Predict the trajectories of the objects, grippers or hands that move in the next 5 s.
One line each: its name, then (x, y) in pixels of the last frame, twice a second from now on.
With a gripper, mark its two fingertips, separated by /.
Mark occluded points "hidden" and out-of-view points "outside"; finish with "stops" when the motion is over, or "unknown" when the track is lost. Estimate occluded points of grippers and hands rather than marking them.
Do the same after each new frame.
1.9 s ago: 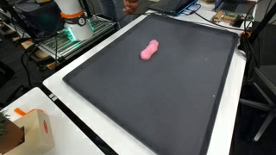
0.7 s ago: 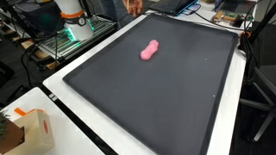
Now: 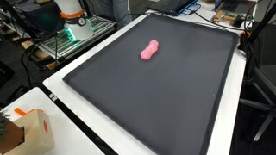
thin wooden stick: (128, 3) (128, 3) (128, 3) (132, 9) (135, 15) (138, 23) (139, 36) (140, 48) (142, 51) (144, 46) (147, 42)
gripper: outside outside outside outside (137, 13)/(140, 9) (140, 24)/(141, 19) (139, 42)/(140, 37) (140, 50)/(141, 45) (142, 53)/(143, 48) (144, 53)/(146, 48) (147, 46)/(149, 41)

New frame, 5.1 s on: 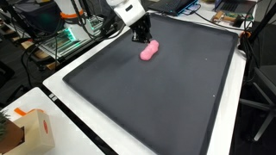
thin wooden stick: (147, 40) (148, 30) (147, 21) (148, 17) (148, 14) (151, 14) (154, 16) (157, 20) (159, 26) (160, 32) (161, 34)
gripper: (148, 43)/(150, 39) (150, 30)/(152, 27) (150, 20)/(151, 17) (152, 9)/(153, 7) (151, 9)/(152, 7) (155, 5)/(155, 5) (159, 7)/(159, 8) (163, 18)/(163, 18) (166, 26)/(166, 26) (166, 30)/(166, 31) (167, 32)/(166, 32)

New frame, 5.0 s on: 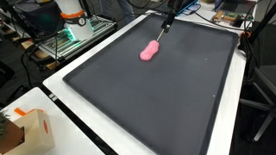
thin wooden stick: (161, 34) (161, 34) (161, 33) (161, 26) (161, 19) (162, 9) (160, 0) hidden hidden hidden (156, 14)
gripper: (167, 32)/(166, 32) (167, 33)/(166, 33) (167, 31)/(166, 30) (166, 25)/(166, 25) (168, 17)/(168, 16) (168, 4)/(168, 3) outside outside outside outside (159, 14)/(159, 12)

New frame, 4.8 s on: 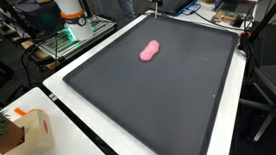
thin wooden stick: (156, 10) (155, 20) (154, 30) (153, 38) (153, 39) (154, 40) (154, 40) (154, 40) (154, 36) (157, 29) (160, 17)
gripper: (161, 6)/(161, 5) (157, 23)/(157, 22) (157, 34)/(158, 32) (156, 38)/(157, 36) (157, 40)/(157, 38) (157, 40)/(157, 38) (157, 40)/(157, 38) (157, 40)/(157, 38) (157, 36)/(158, 34) (161, 27)/(161, 25) (165, 11)/(165, 11)

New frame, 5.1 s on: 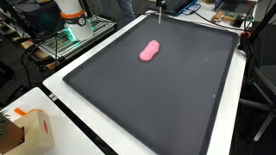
thin wooden stick: (160, 15) (157, 10) (156, 5) (155, 3) (156, 7) (156, 15) (156, 23) (149, 35) (142, 45) (141, 49) (141, 52)
gripper: (165, 10)/(165, 9) (163, 4)/(163, 3) (160, 0)/(160, 0) outside (161, 0)/outside (159, 11)/(161, 8) (159, 25)/(161, 20) (150, 38)/(151, 33) (142, 46)/(144, 41) (140, 52)/(142, 48) (140, 54)/(142, 50)

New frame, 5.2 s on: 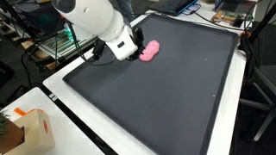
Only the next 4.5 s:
thin wooden stick: (141, 53) (144, 50) (146, 44) (145, 35) (147, 27) (150, 23) (151, 22) (151, 21) (152, 21) (154, 21)
gripper: (141, 54)/(143, 49) (143, 51)/(144, 46) (145, 46)/(146, 41) (148, 37)/(149, 32) (151, 29)/(151, 25) (154, 23)/(155, 19) (156, 20)/(156, 17) (156, 20)/(156, 17) (156, 20)/(156, 17) (160, 18)/(160, 16)

